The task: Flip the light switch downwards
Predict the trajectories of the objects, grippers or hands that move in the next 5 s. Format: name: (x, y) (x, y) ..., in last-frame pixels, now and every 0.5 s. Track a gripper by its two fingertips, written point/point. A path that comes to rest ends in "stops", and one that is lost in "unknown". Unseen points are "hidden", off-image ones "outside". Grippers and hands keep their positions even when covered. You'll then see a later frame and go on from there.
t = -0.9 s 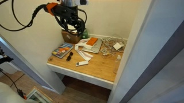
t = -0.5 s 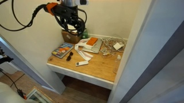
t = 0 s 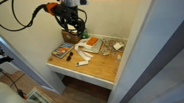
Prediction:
gripper: (79, 36)/(68, 31) (79, 36)/(68, 31) (84, 31)/(75, 27) (96, 35)/(91, 30) (106, 38)/(105, 36) (113, 40)/(113, 40) (118, 41)/(118, 41) (119, 42)/(119, 42) (124, 46)/(124, 46) (126, 46)/(126, 46) (130, 47)/(130, 46)

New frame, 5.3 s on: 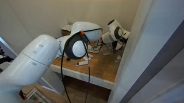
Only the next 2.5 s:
gripper: (130, 47)/(130, 47) (128, 47)/(128, 47) (121, 43)/(120, 42) (116, 40)/(112, 37) (111, 43)/(105, 40) unknown

